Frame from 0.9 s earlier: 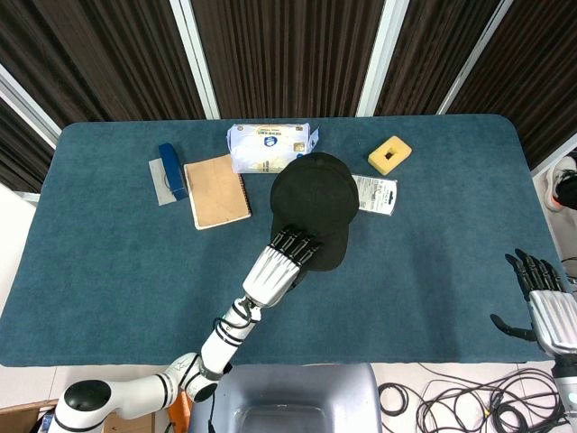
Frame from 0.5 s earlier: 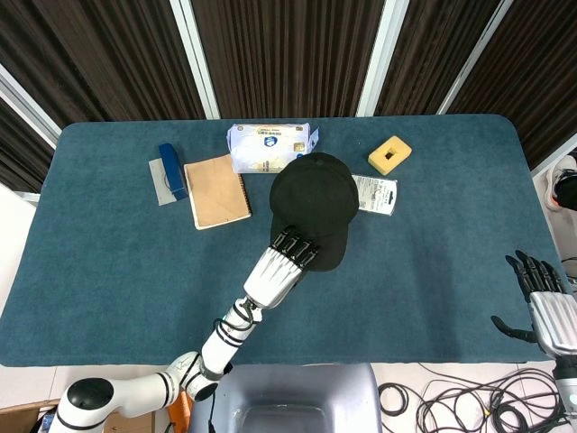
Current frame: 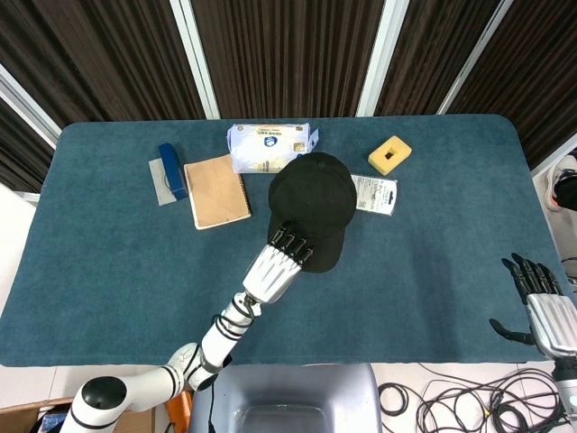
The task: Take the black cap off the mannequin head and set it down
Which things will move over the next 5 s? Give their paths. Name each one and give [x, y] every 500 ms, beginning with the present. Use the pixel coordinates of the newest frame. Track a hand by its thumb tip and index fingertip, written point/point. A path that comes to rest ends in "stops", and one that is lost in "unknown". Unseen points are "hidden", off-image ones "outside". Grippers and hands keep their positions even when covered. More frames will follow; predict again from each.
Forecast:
black cap: [311, 210] [315, 211] [314, 209] [313, 203] [304, 188] [259, 162] [207, 185] [193, 222] [197, 244] [191, 258] [191, 258]
left robot hand: [303, 256]/[313, 249] [305, 256]/[315, 252] [302, 254]/[312, 252] [297, 247]/[306, 243] [281, 230]/[288, 226] [242, 210]/[249, 204] [199, 229]/[204, 224] [188, 257]/[193, 240] [191, 281]/[198, 253] [166, 338]/[179, 281] [96, 329]/[81, 268]
right robot hand: [490, 320]/[502, 259] [490, 321]/[501, 260] [489, 322]/[499, 261] [489, 322]/[499, 262] [488, 322]/[498, 262] [487, 322]/[497, 262] [483, 323]/[492, 263] [480, 323]/[488, 262] stops

